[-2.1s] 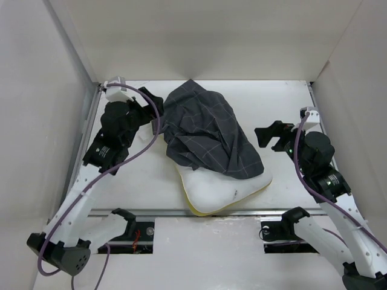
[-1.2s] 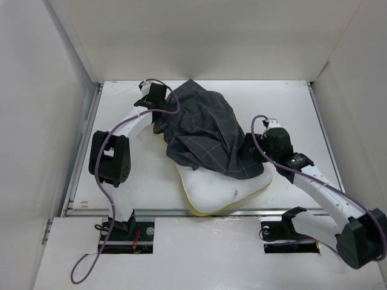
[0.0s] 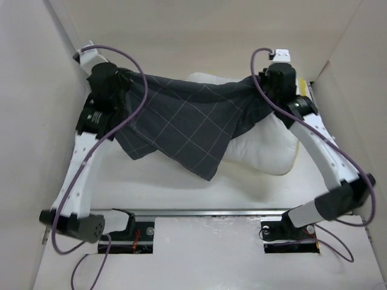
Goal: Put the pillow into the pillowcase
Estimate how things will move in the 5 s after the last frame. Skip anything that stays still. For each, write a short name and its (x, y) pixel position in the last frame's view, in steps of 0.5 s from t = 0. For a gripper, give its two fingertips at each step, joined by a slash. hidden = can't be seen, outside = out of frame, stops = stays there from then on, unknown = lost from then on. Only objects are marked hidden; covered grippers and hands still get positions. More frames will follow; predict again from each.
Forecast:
white pillow with yellow edge: (245, 122) (221, 128) (215, 128) (252, 132) (250, 134) (250, 134) (250, 134) (250, 134) (249, 133) (270, 136) (273, 152)
dark checked pillowcase: (183, 118) (156, 121) (152, 121) (139, 134) (135, 134) stops
robot's left gripper: (116, 73)/(117, 72) (86, 111)/(86, 111) (79, 108)/(80, 108) (66, 119)/(68, 116) (116, 102)/(137, 94) (167, 137)/(186, 139) (177, 141)/(184, 142) (179, 131)/(180, 131) (177, 122)/(178, 122) (177, 125)/(182, 125) (182, 135)/(192, 136)
robot's right gripper: (260, 86)/(260, 86) (241, 94)/(261, 95) (245, 124)/(245, 124) (295, 129)/(296, 130) (272, 103)/(294, 109) (257, 108)/(277, 111) (253, 112)/(273, 114) (231, 113)/(249, 110) (230, 115)/(230, 115) (261, 109)/(261, 109) (265, 123)/(265, 123)

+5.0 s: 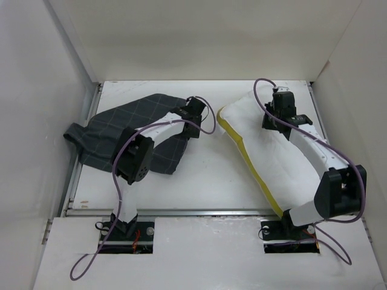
white pillow with yellow edge: (273, 154) (270, 156) (252, 162) (233, 164) (224, 170) (226, 170) (225, 169) (223, 168) (214, 179) (208, 181) (209, 175)
dark checked pillowcase: (135, 133) (134, 133) (137, 135) (138, 135) (136, 136) (135, 138) (133, 138) (130, 138) (129, 140) (133, 136) (143, 126)
robot's left gripper: (182, 134)/(192, 136) (186, 129)/(187, 129) (186, 120)/(187, 120) (189, 114)/(190, 114) (186, 120)/(187, 120) (160, 119)/(183, 116) (167, 107)/(188, 110) (172, 115)/(173, 115) (184, 108)/(185, 108) (190, 111)/(192, 111) (196, 114)/(197, 114)
robot's right gripper: (265, 123)/(265, 123) (259, 131)/(259, 131) (235, 136)/(235, 136) (215, 126)/(215, 126) (193, 139)/(206, 141) (214, 109)/(232, 112) (207, 110)/(222, 110) (206, 115)/(206, 115) (192, 127)/(192, 127) (184, 132)/(184, 132) (204, 111)/(204, 111)

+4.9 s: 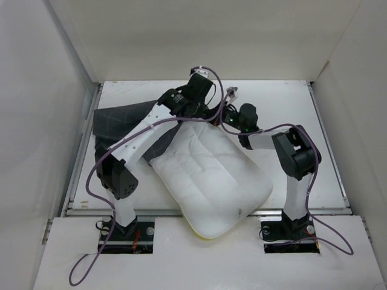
white pillow with yellow edge: (207, 176) (215, 169) (215, 169) (215, 169) (216, 168) (219, 165) (224, 164) (226, 160) (232, 146) (229, 149) (229, 148)
dark checked pillowcase: (140, 128) (159, 117) (163, 118) (164, 118) (165, 117) (168, 115) (172, 114) (173, 113) (169, 117) (167, 122) (167, 122)
robot's left gripper: (195, 111)/(196, 112) (191, 125)/(200, 126) (161, 141)/(184, 140) (141, 151)/(160, 141) (152, 151)/(165, 146) (149, 147)/(167, 140) (157, 146)/(167, 143) (170, 133)/(171, 133) (205, 152)/(206, 153) (208, 163)/(225, 170) (191, 113)/(215, 113)
robot's right gripper: (199, 113)/(199, 113) (215, 104)/(216, 105) (228, 110)/(241, 111) (183, 164)/(196, 151) (183, 154)/(187, 151) (191, 147)/(191, 147) (197, 146)/(197, 146) (201, 138)/(201, 138) (213, 110)/(213, 110) (201, 131)/(216, 133) (236, 116)/(254, 120)

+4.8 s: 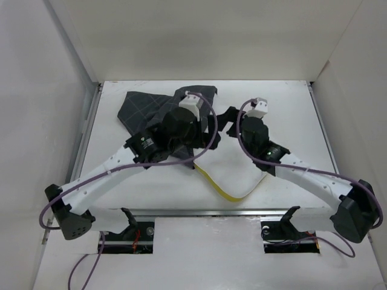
white pillow with yellow edge: (229, 148) (229, 148) (229, 148) (229, 151) (226, 151) (225, 161) (222, 166) (221, 166) (222, 164) (222, 164) (220, 159)
dark checked pillowcase: (167, 122) (167, 122) (168, 122) (176, 119) (188, 116) (185, 130) (179, 138) (178, 138) (180, 134) (180, 133) (178, 128)
robot's left gripper: (196, 134)/(220, 138) (196, 93)/(217, 96) (203, 96)/(205, 97) (214, 99)/(215, 100) (237, 99)/(238, 99) (229, 99)/(230, 99) (235, 144)/(236, 145) (207, 131)/(231, 137) (184, 174)/(207, 177) (187, 176)/(203, 177) (181, 169)/(192, 169)
robot's right gripper: (218, 116)/(236, 120) (233, 117)/(251, 115) (222, 117)/(236, 113) (225, 119)/(225, 119) (230, 110)/(230, 110) (217, 133)/(217, 133) (221, 128)/(221, 128) (227, 125)/(240, 124) (226, 163)/(242, 157) (214, 193)/(229, 182) (218, 179)/(218, 179)

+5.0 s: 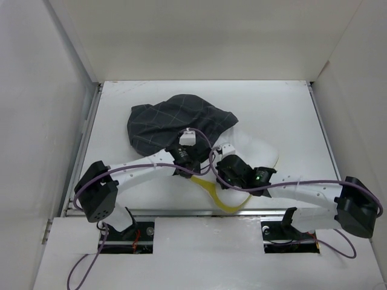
white pillow with yellow edge: (220, 159) (217, 150) (212, 140) (198, 137) (191, 144) (191, 149) (191, 149) (190, 149) (194, 144) (190, 122) (194, 144)
dark checked pillowcase: (178, 127) (179, 124) (179, 121) (164, 126) (155, 139) (155, 145) (155, 146) (154, 146) (160, 140) (166, 107) (159, 142)
robot's left gripper: (181, 169)/(192, 169) (188, 163)/(189, 163) (203, 158)/(204, 158) (212, 156)/(213, 157) (184, 146)/(209, 146) (182, 126)/(204, 125) (186, 112)/(206, 116) (195, 114)/(196, 114) (208, 104)/(209, 105) (245, 111)/(246, 112) (231, 103)/(232, 104)
robot's right gripper: (218, 179)/(218, 179) (221, 175)/(221, 175) (221, 136)/(221, 136) (211, 124)/(211, 124) (206, 131)/(224, 133) (223, 120)/(241, 121) (220, 125)/(236, 122) (213, 130)/(225, 123) (214, 125)/(214, 125) (216, 111)/(216, 111) (218, 114)/(222, 113)

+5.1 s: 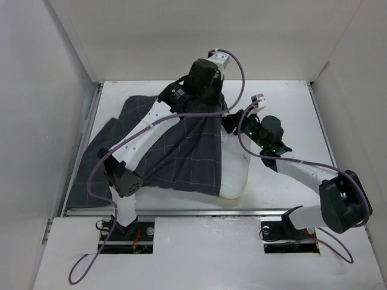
white pillow with yellow edge: (195, 149) (195, 152) (193, 148) (191, 128) (209, 106) (211, 110) (218, 120) (221, 124) (221, 120) (220, 115) (219, 114)
dark checked pillowcase: (157, 150) (154, 152) (154, 148) (159, 127) (197, 92) (200, 95) (206, 105) (208, 109) stops
robot's left gripper: (221, 97)/(223, 97) (217, 101)/(218, 102) (218, 101)/(219, 101) (241, 98)/(242, 98) (260, 117)/(262, 118) (225, 122)/(249, 130) (173, 156)/(196, 154) (182, 166)/(203, 165) (183, 160)/(202, 160) (189, 152)/(209, 153) (201, 143)/(202, 142)
robot's right gripper: (218, 118)/(225, 116) (244, 131)/(262, 133) (231, 149)/(236, 149) (221, 127)/(221, 127) (218, 125)/(218, 125) (234, 132)/(245, 136) (234, 164)/(252, 164) (215, 169)/(233, 162) (227, 150)/(227, 150) (227, 140)/(227, 140) (224, 134)/(224, 134)

